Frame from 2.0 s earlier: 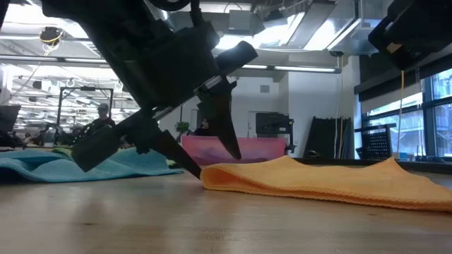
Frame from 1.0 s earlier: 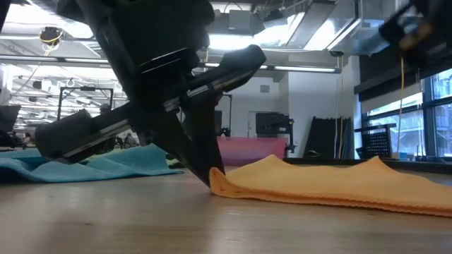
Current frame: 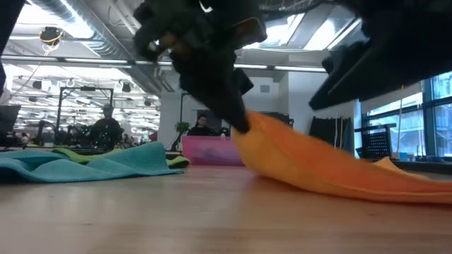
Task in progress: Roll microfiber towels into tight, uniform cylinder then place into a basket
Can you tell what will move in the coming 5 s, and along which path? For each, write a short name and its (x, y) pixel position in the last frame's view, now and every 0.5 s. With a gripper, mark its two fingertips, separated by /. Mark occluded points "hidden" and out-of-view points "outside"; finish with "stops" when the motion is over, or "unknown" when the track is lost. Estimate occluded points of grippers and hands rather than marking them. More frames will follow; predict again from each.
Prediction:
orange microfiber towel: (339, 169) (331, 160) (325, 156) (323, 155) (322, 155) (322, 155) (320, 156) (327, 159) (332, 152) (314, 116) (277, 152)
robot's left gripper: (246, 131)/(246, 131) (258, 117)/(258, 117) (258, 118)/(258, 118) (258, 118)/(258, 118) (258, 119)/(258, 119) (258, 119)/(258, 119) (253, 123)/(253, 123) (245, 127)/(245, 127) (204, 125)/(204, 125) (191, 42)/(191, 42) (203, 124)/(203, 124)
robot's right gripper: (331, 101)/(312, 107) (328, 114)/(313, 120) (316, 118)/(308, 128) (315, 92)/(311, 105) (317, 116)/(315, 131) (325, 134)/(322, 146) (350, 180)/(342, 175) (362, 155)/(361, 155) (418, 143)/(416, 143) (407, 65)/(405, 65) (340, 130)/(340, 130)

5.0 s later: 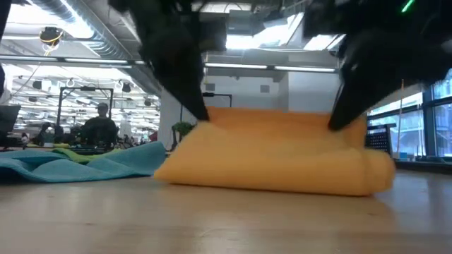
orange microfiber towel: (277, 152) (258, 165) (256, 169) (256, 170) (256, 170) (256, 170) (256, 170) (256, 170) (256, 170) (259, 169) (262, 167)
robot's left gripper: (203, 124)/(203, 124) (204, 146)/(204, 146) (213, 131)/(213, 132) (200, 104)/(199, 106) (196, 40)/(193, 33) (186, 50)/(183, 44) (195, 52)/(195, 47) (197, 48)/(198, 42) (199, 37)/(199, 32) (203, 81)/(204, 78) (210, 56)/(208, 49)
robot's right gripper: (340, 130)/(340, 130) (317, 162)/(317, 161) (331, 156)/(331, 147) (324, 123)/(325, 117) (269, 82)/(269, 82) (254, 92)/(254, 92) (241, 95)/(241, 96) (247, 89)/(247, 90) (241, 102)/(241, 103) (292, 173)/(293, 172) (284, 129)/(285, 130)

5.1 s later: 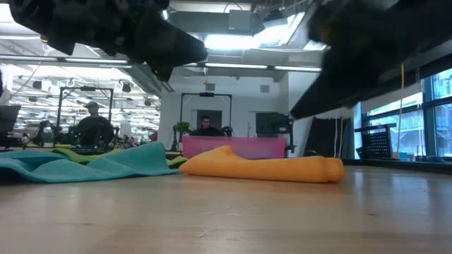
orange microfiber towel: (263, 167) (263, 167) (263, 167) (263, 167) (266, 167) (268, 167) (270, 167) (272, 166) (275, 161) (275, 159) (273, 157)
robot's left gripper: (207, 55)/(204, 49) (192, 80)/(190, 75) (191, 86)/(188, 81) (210, 106)/(209, 105) (230, 133)/(229, 142) (211, 153)/(201, 169) (210, 164)/(200, 182) (210, 176)/(207, 182) (197, 167)/(197, 167) (201, 140)/(201, 140) (195, 134)/(195, 134)
robot's right gripper: (293, 117)/(293, 117) (318, 137)/(312, 135) (333, 184)/(320, 165) (327, 187)/(320, 171) (330, 185)/(327, 177) (336, 179)/(336, 178) (335, 180)/(335, 179) (336, 180)/(336, 180) (342, 158)/(342, 158) (349, 154)/(349, 154) (350, 153)/(349, 154)

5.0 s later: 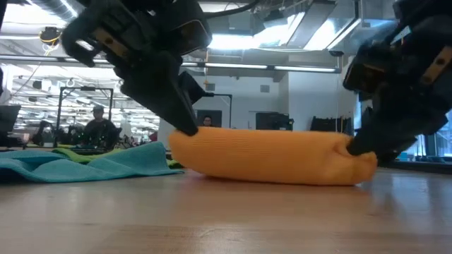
orange microfiber towel: (273, 157) (275, 160) (271, 159) (276, 159) (281, 155) (287, 155) (291, 156) (296, 157) (296, 150) (305, 153) (280, 153)
robot's left gripper: (195, 134)/(195, 134) (211, 138)/(211, 138) (207, 138)/(207, 138) (227, 119)/(225, 121) (247, 91)/(243, 94) (248, 139)/(244, 148) (225, 156)/(220, 167) (220, 166)/(219, 167) (224, 138)/(224, 138) (234, 140)/(234, 140) (206, 152)/(206, 152)
robot's right gripper: (350, 153)/(349, 154) (344, 173)/(344, 174) (338, 167)/(338, 168) (340, 172)/(340, 172) (339, 148)/(339, 148) (349, 146)/(349, 146) (350, 146)/(350, 147) (359, 148)/(357, 153) (357, 130)/(347, 140) (342, 57)/(320, 79) (294, 123)/(288, 126)

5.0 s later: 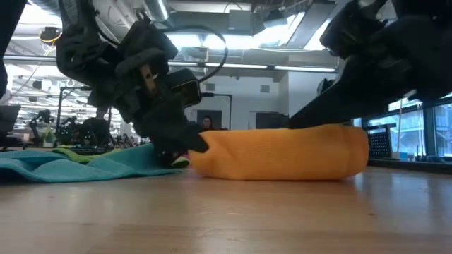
orange microfiber towel: (280, 153) (280, 160) (280, 162) (279, 164) (281, 166) (297, 158) (303, 159) (289, 165) (284, 163) stops
robot's left gripper: (206, 152)/(206, 152) (213, 146)/(212, 144) (221, 83)/(216, 77) (256, 132)/(247, 145) (263, 166)/(258, 182) (264, 181)/(264, 181) (282, 160)/(282, 160) (250, 182)/(250, 182) (268, 172)/(268, 172) (272, 166)/(272, 166) (272, 164)/(272, 163)
robot's right gripper: (294, 123)/(288, 126) (288, 172)/(288, 172) (293, 178)/(294, 178) (292, 185)/(292, 185) (292, 187)/(293, 188) (300, 146)/(300, 147) (315, 116)/(315, 116) (321, 108)/(314, 118) (351, 90)/(329, 102) (328, 166)/(304, 149) (327, 181)/(320, 173)

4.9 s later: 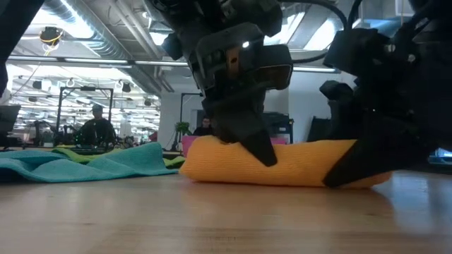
orange microfiber towel: (285, 163) (286, 163) (288, 163) (295, 163) (299, 165) (299, 164) (296, 163) (292, 164) stops
robot's left gripper: (271, 164)/(271, 164) (275, 166)/(273, 164) (274, 101)/(272, 100) (276, 134)/(270, 148) (273, 167)/(266, 184) (271, 174)/(263, 190) (265, 181)/(260, 192) stops
robot's right gripper: (328, 184)/(316, 170) (327, 184)/(325, 181) (322, 187)/(322, 187) (327, 181)/(327, 182) (326, 176)/(325, 179) (314, 161)/(304, 169) (305, 101)/(298, 107) (320, 159)/(312, 155) (320, 170)/(317, 169) (313, 115)/(304, 115) (314, 150)/(314, 150)

